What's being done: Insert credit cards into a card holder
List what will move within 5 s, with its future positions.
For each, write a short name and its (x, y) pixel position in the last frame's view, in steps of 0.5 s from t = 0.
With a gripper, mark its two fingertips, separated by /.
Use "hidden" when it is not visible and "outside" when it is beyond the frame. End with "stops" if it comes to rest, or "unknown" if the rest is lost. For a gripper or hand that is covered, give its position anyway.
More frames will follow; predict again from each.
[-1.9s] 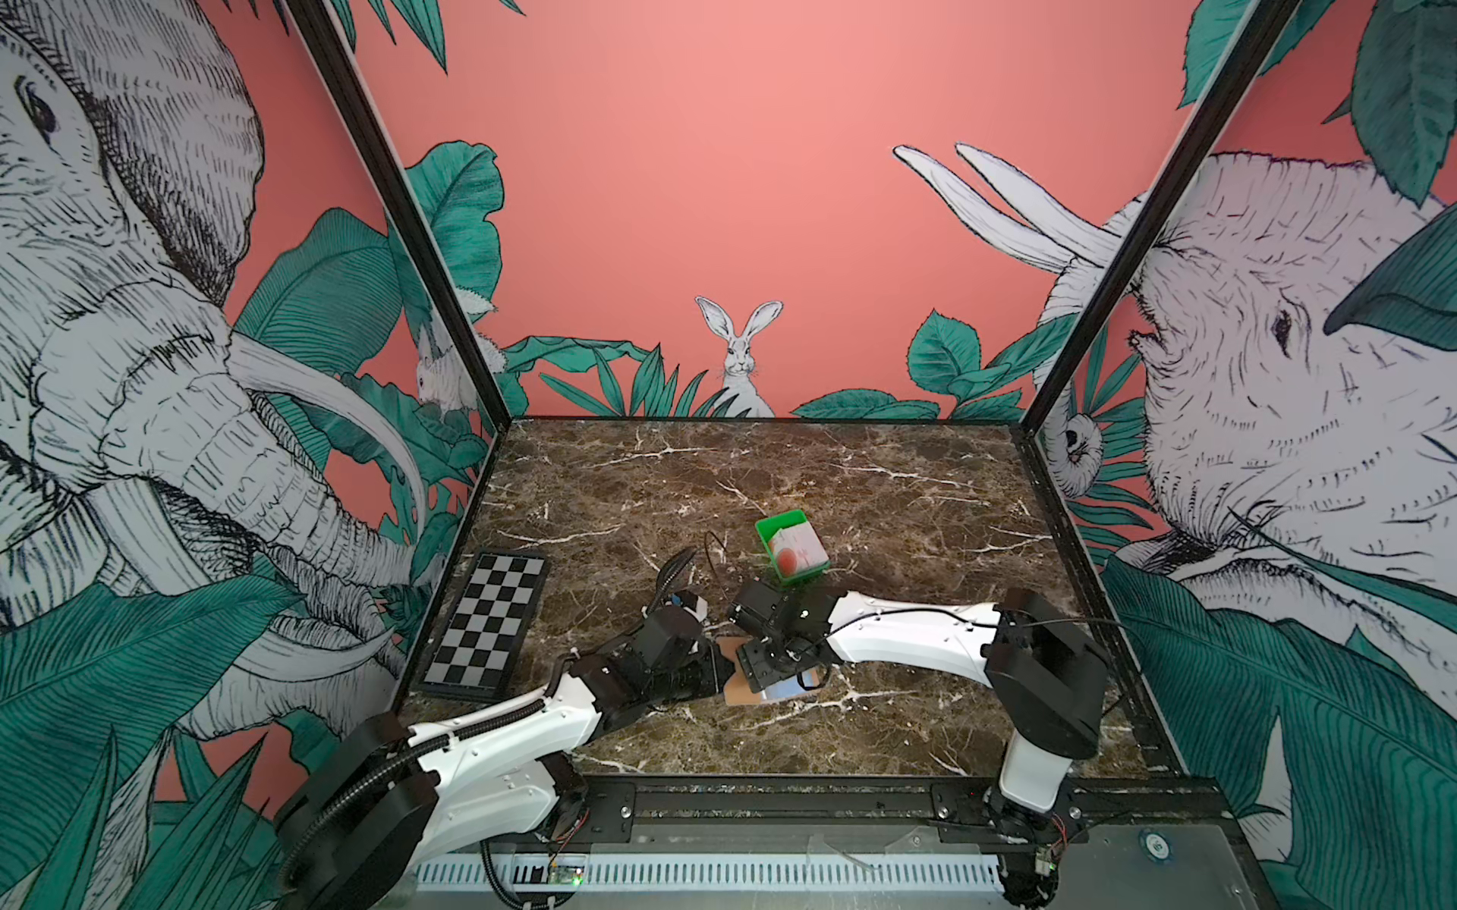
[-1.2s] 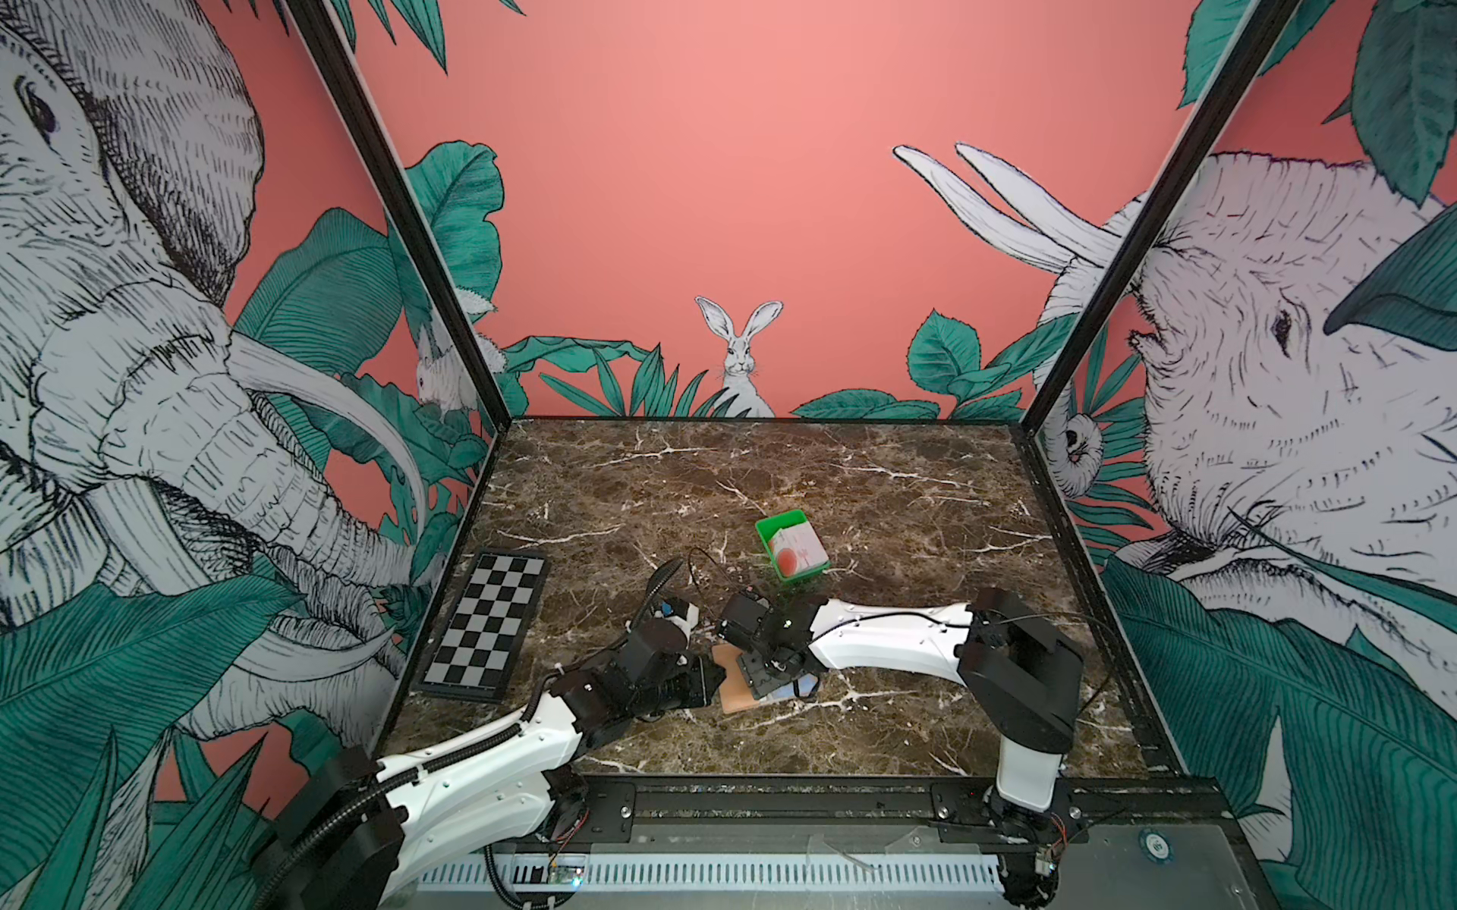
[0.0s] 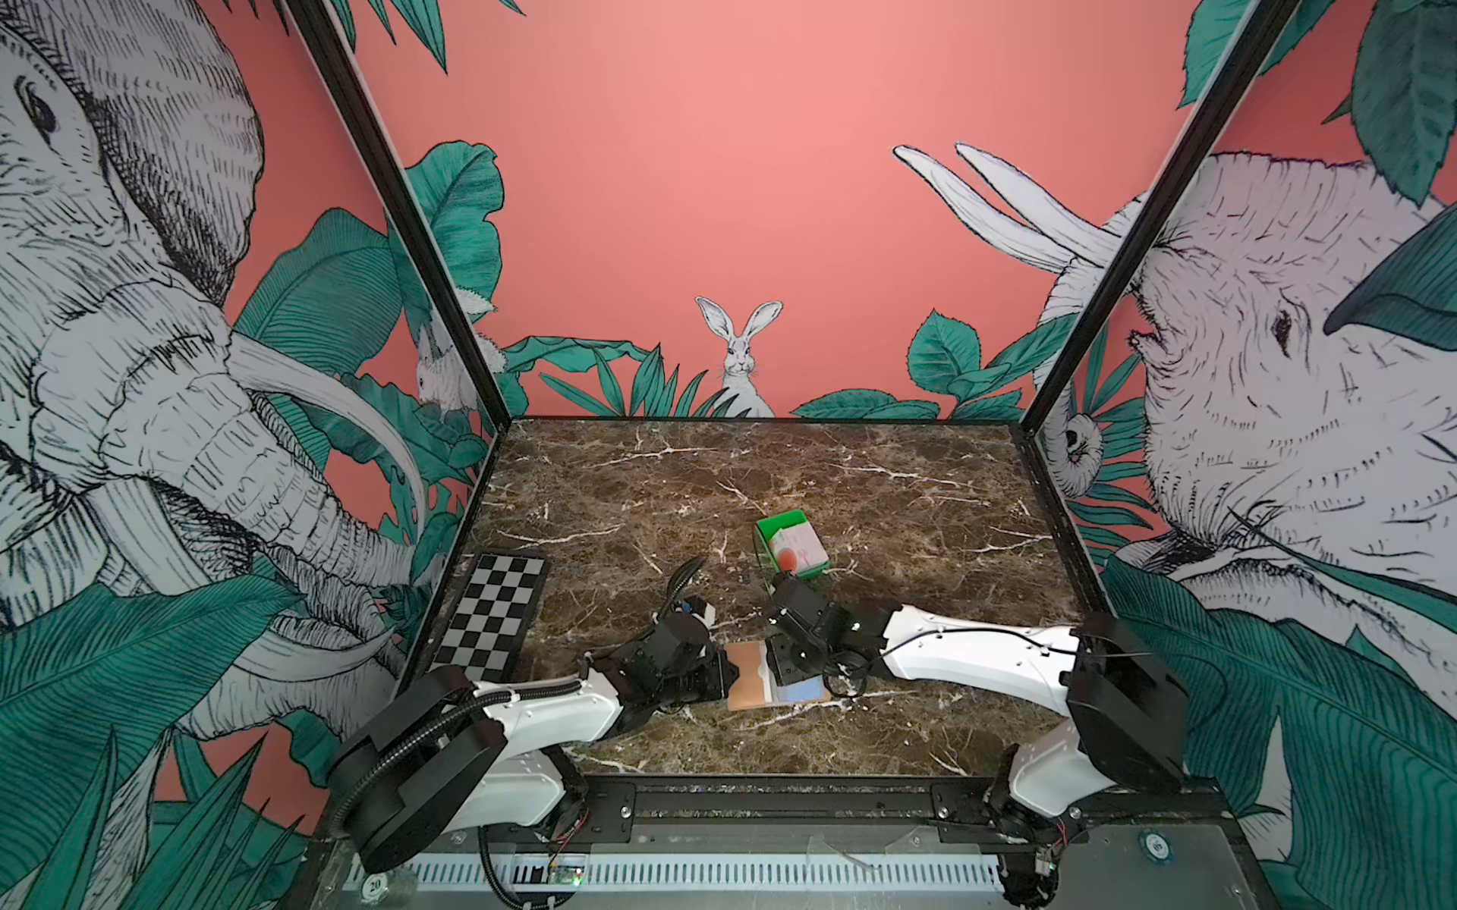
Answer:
green card tray: (792, 546) (792, 546) (792, 546) (792, 546) (792, 546) (792, 546) (792, 547) (788, 558) (781, 578) stops
white and red credit card: (797, 548) (797, 548) (797, 548) (797, 548) (797, 548) (797, 548) (796, 550) (792, 560) (784, 580) stops
left gripper: (738, 678)/(735, 667) (740, 676)/(738, 664) (760, 655)/(760, 642) (766, 647)/(766, 633) (772, 638)/(772, 624) (781, 606)/(779, 590) (790, 570)/(785, 549) (784, 578)/(780, 558) (771, 598)/(770, 579) (776, 612)/(772, 594) (769, 611)/(765, 593)
right gripper: (776, 680)/(769, 651) (790, 685)/(783, 657) (792, 676)/(785, 657) (805, 668)/(799, 648) (817, 660)/(812, 639) (836, 659)/(831, 632) (855, 662)/(851, 628) (861, 664)/(856, 630) (860, 665)/(855, 631) (856, 669)/(851, 635) (831, 645)/(826, 615)

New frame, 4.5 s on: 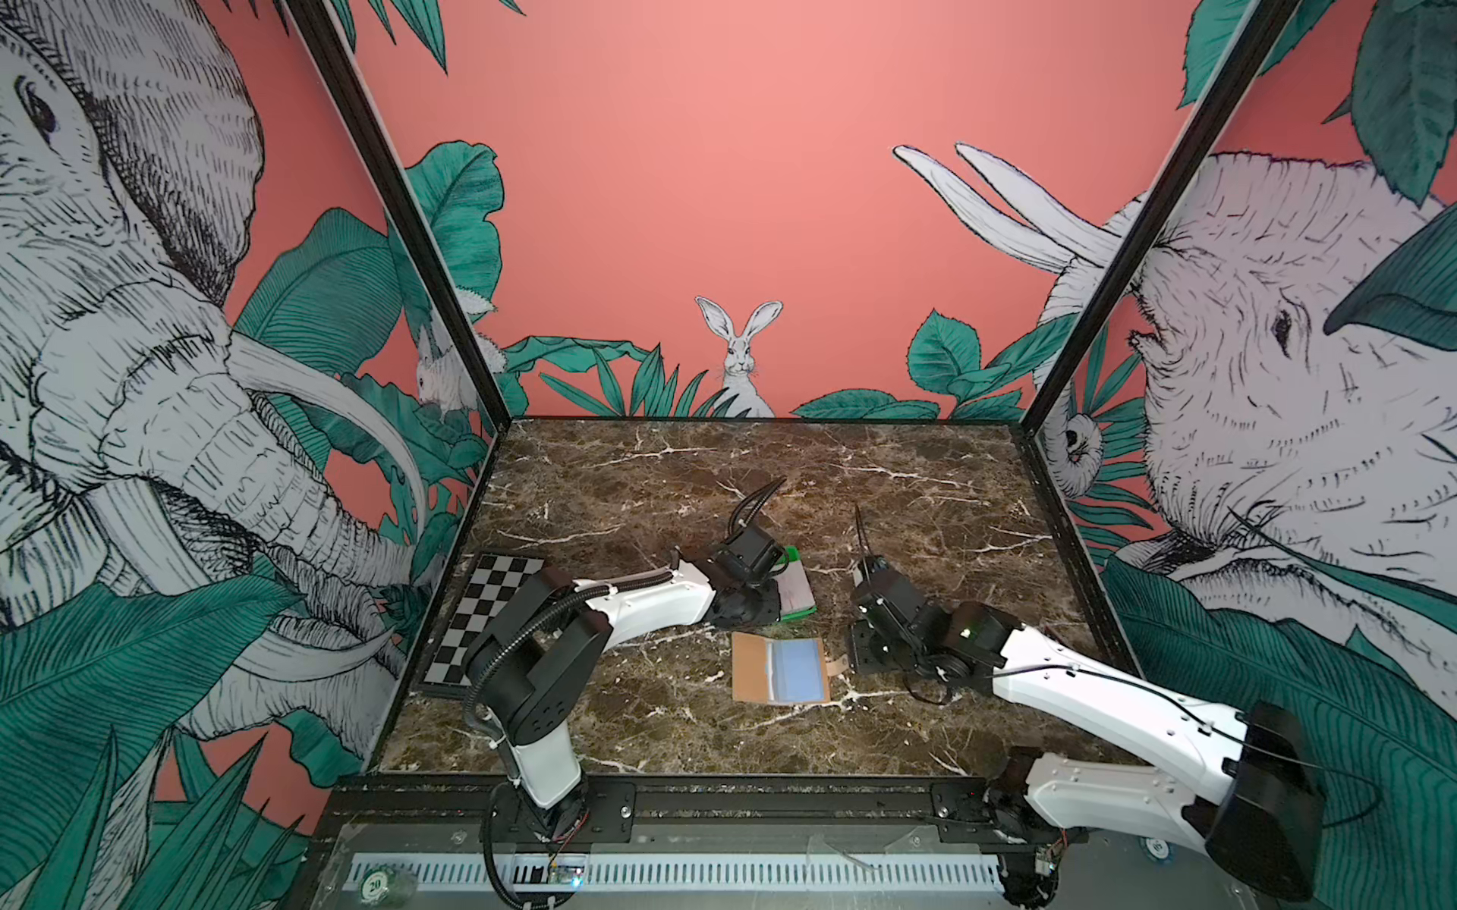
right gripper: (856, 669)/(851, 635) (831, 645)/(826, 615) (806, 622)/(800, 595) (781, 598)/(774, 576) (781, 599)/(774, 576) (781, 601)/(774, 576) (790, 601)/(781, 578) stops

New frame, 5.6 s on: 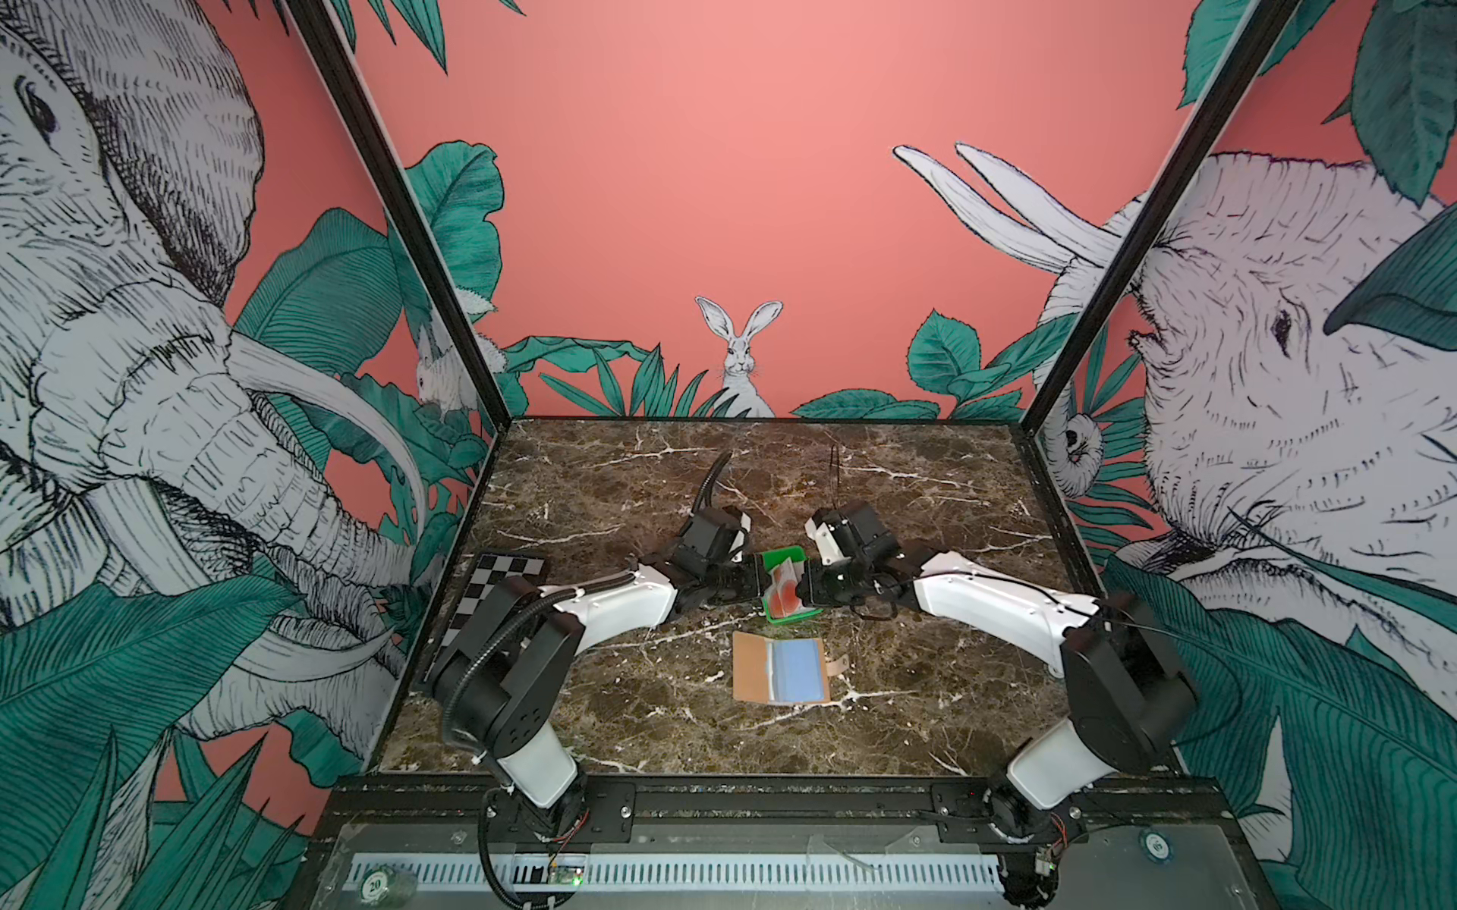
white and red credit card: (788, 589) (801, 595) (811, 626) (806, 623) (801, 619) (801, 627) (798, 634) (781, 642) (765, 653) (765, 662) (766, 666)
left gripper: (767, 591)/(765, 576) (758, 614)/(758, 598) (758, 660)/(769, 642) (767, 660)/(785, 642) (776, 651)/(790, 635) (785, 644)/(791, 632) (786, 641)/(789, 633) (771, 647)/(773, 641) (756, 657)/(758, 651) stops
right gripper: (799, 596)/(799, 585) (815, 606)/(815, 596) (824, 642)/(824, 632) (820, 637)/(820, 630) (815, 635)/(815, 626) (816, 646)/(816, 637) (819, 656)/(819, 646) (825, 671)/(824, 657) (828, 690)/(825, 672) stops

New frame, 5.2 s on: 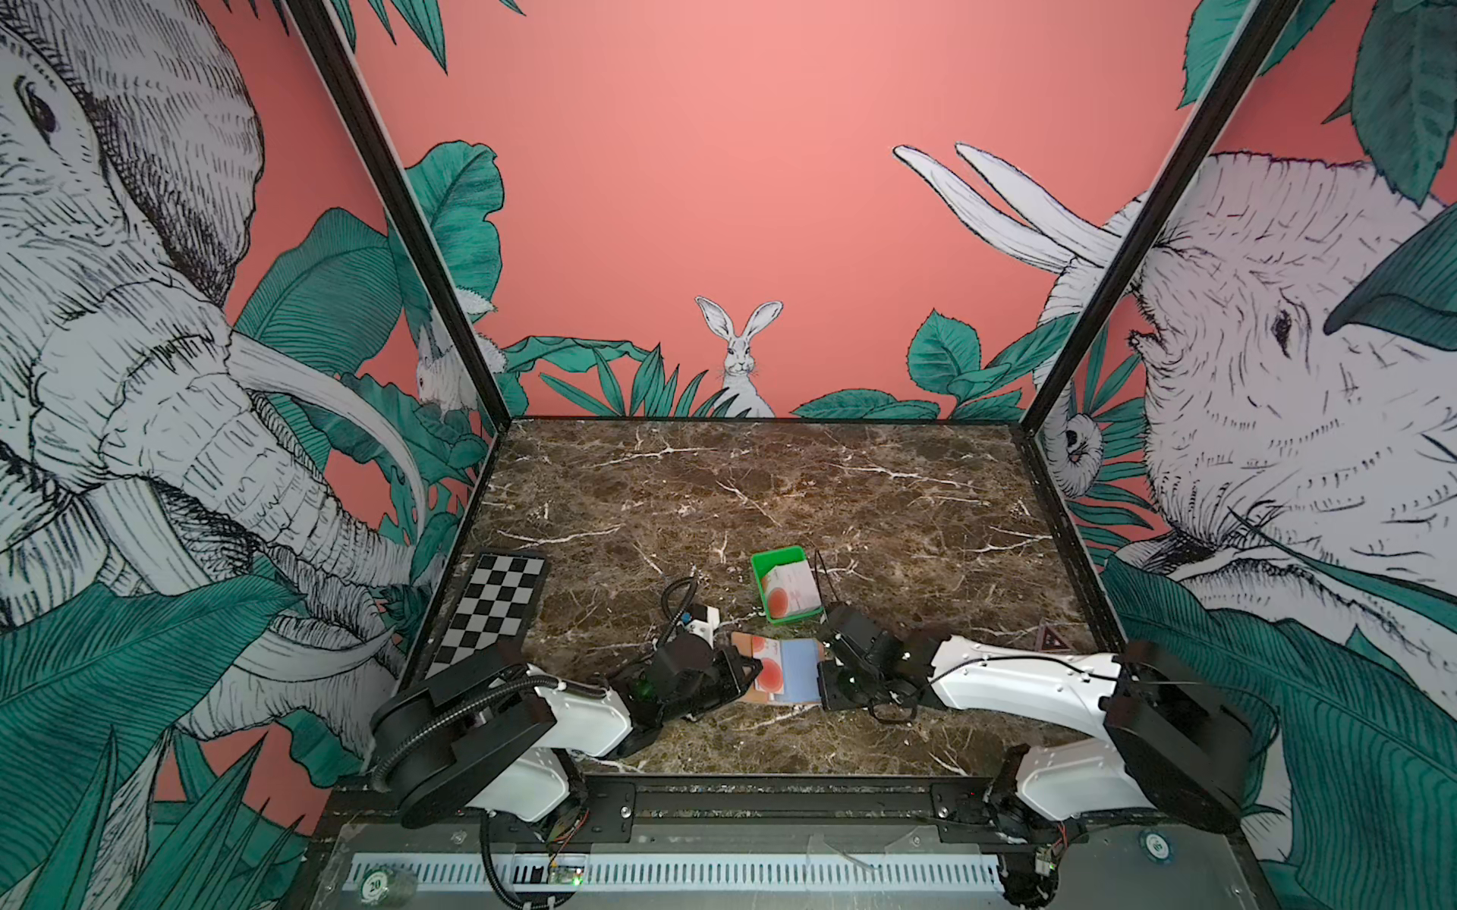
left gripper: (760, 669)/(760, 662) (765, 669)/(765, 662) (758, 673)/(760, 667) (763, 673)/(765, 667) (768, 673)/(771, 667) (775, 673)/(777, 667) (779, 673)/(780, 665) (782, 672)/(782, 663) stops

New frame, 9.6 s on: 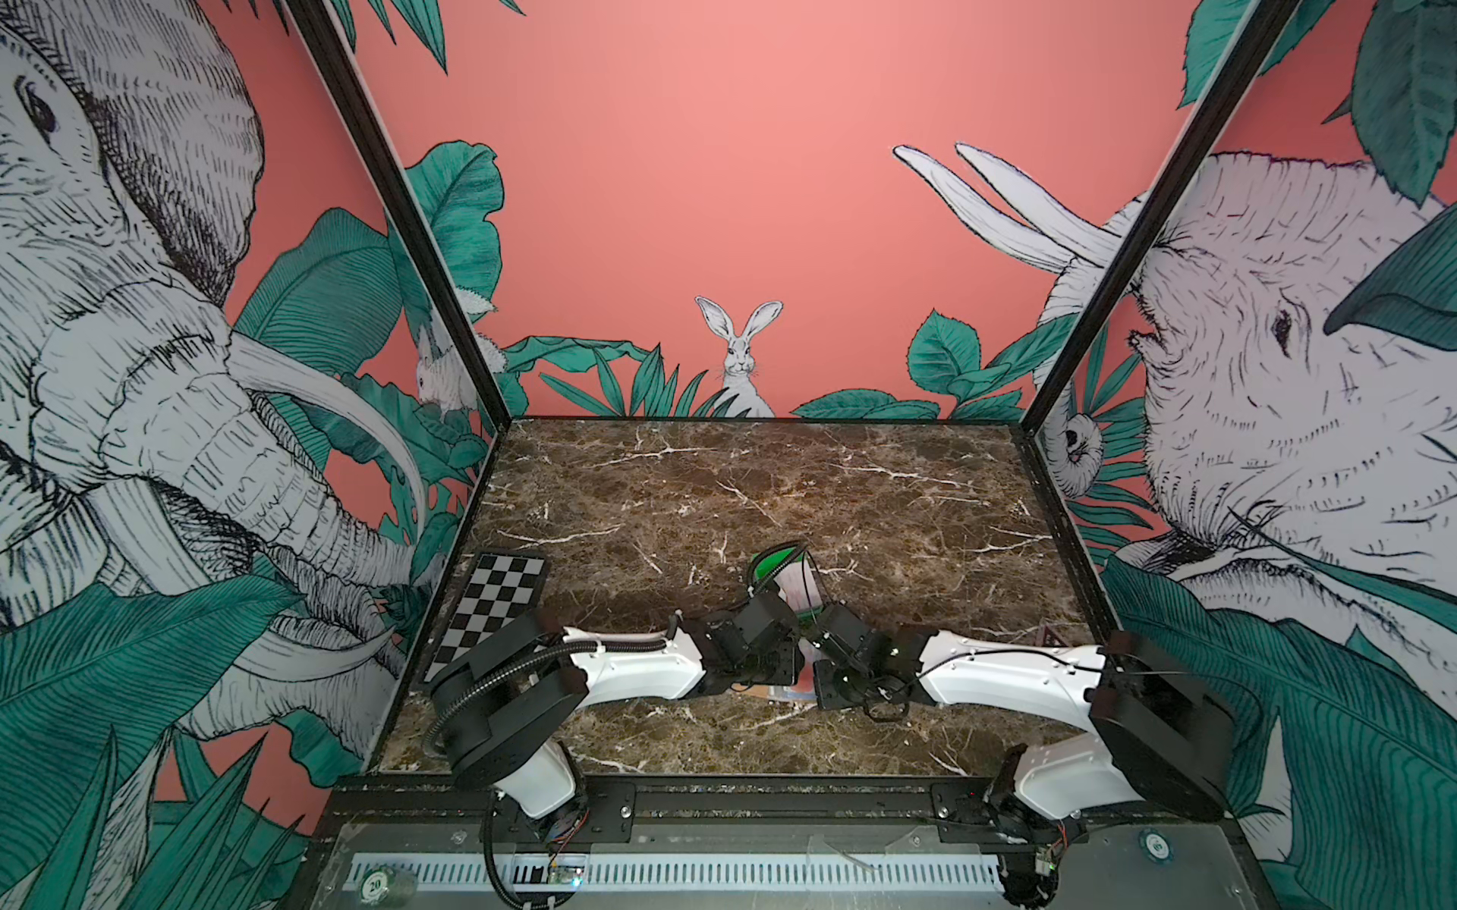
right gripper: (822, 698)/(817, 676) (829, 698)/(824, 675) (835, 698)/(831, 674) (838, 698)/(833, 673) (838, 696)/(833, 671) (835, 696)/(831, 671) (847, 689)/(842, 662) (849, 687)/(845, 660) (837, 675)/(830, 657) (831, 673)/(824, 657) (821, 666)/(815, 654)

